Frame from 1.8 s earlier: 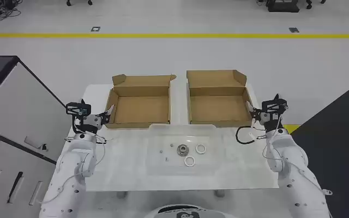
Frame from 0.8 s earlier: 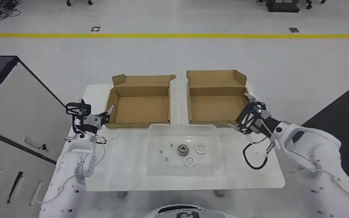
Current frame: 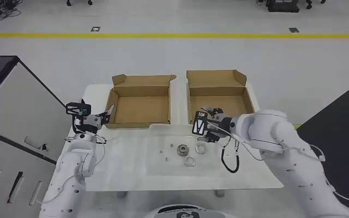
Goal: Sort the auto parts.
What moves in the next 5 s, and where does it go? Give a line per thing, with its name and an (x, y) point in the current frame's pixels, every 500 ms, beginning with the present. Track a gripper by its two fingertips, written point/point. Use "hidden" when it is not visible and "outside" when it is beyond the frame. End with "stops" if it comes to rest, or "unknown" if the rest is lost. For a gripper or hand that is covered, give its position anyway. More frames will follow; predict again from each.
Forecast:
robot's right gripper: (198, 142)/(206, 106) (196, 156)/(200, 121) (196, 163)/(198, 129) (196, 164)/(197, 130) (192, 167)/(192, 134) (187, 166)/(187, 135) (183, 159)/(184, 138) (181, 154)/(183, 139) (182, 154)/(183, 140) (183, 154)/(184, 141) (183, 148)/(183, 147)

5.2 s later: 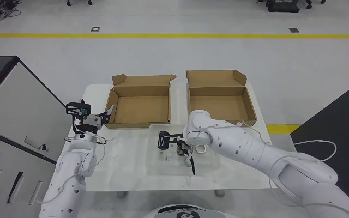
metal flange: (182, 150) (184, 145) (186, 140) (191, 133) (197, 124) (215, 114) (236, 121) (239, 128) (251, 111) (263, 95) (254, 99)
robot's right gripper: (183, 148)/(183, 147) (183, 145)/(183, 143) (186, 140)/(187, 138) (189, 142)/(189, 140) (200, 122)/(200, 121) (211, 113)/(210, 112) (237, 123)/(233, 123) (233, 130)/(229, 130) (256, 104)/(251, 106) (258, 96)/(253, 98) (241, 104)/(236, 105)

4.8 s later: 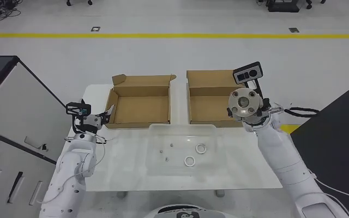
metal flange: (244, 102) (268, 95) (268, 98) (262, 101) (258, 102) (247, 93) (233, 79) (218, 74) (216, 78) (222, 88) (228, 96)
robot's right gripper: (240, 102)/(236, 104) (263, 95)/(259, 97) (268, 96)/(263, 98) (252, 103)/(247, 105) (254, 102)/(249, 104) (245, 95)/(240, 96) (230, 78)/(228, 79) (218, 71)/(219, 71) (215, 76)/(217, 76) (224, 88)/(225, 87) (232, 96)/(233, 95)

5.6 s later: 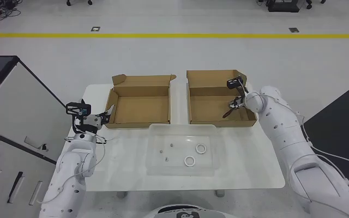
robot's right gripper: (235, 104)/(236, 104) (234, 106)/(236, 106) (230, 107)/(239, 105) (221, 99)/(243, 91) (210, 113)/(231, 96) (201, 135)/(218, 112) (200, 137)/(216, 113) (196, 150)/(206, 117) (201, 155)/(197, 120) (196, 158)/(193, 126) (196, 159)/(194, 128)

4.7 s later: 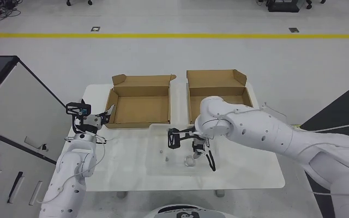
white ring: (201, 149) (201, 149) (201, 149) (201, 149) (201, 149) (200, 149) (199, 150) (198, 151) (197, 153) stops
robot's right gripper: (196, 159)/(194, 127) (196, 160)/(195, 128) (199, 156)/(198, 132) (201, 152)/(201, 137) (201, 152)/(201, 137) (202, 150)/(201, 137) (201, 149)/(200, 138) (199, 152)/(198, 141) (197, 153)/(196, 141) (197, 153)/(196, 142) (196, 148)/(196, 148)

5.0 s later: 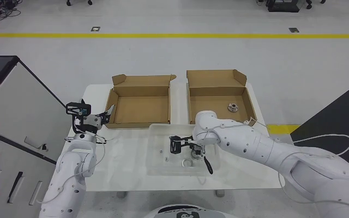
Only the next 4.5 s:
white ring: (196, 154) (193, 146) (198, 137) (203, 134) (214, 130) (231, 123) (248, 116) (251, 102) (252, 91) (250, 83)
robot's right gripper: (196, 148)/(196, 148) (193, 140)/(193, 140) (199, 129)/(199, 129) (203, 129)/(203, 129) (209, 120)/(209, 120) (219, 110)/(218, 110) (230, 121)/(229, 121) (228, 119)/(227, 119) (246, 87)/(246, 87) (239, 86)/(238, 86)

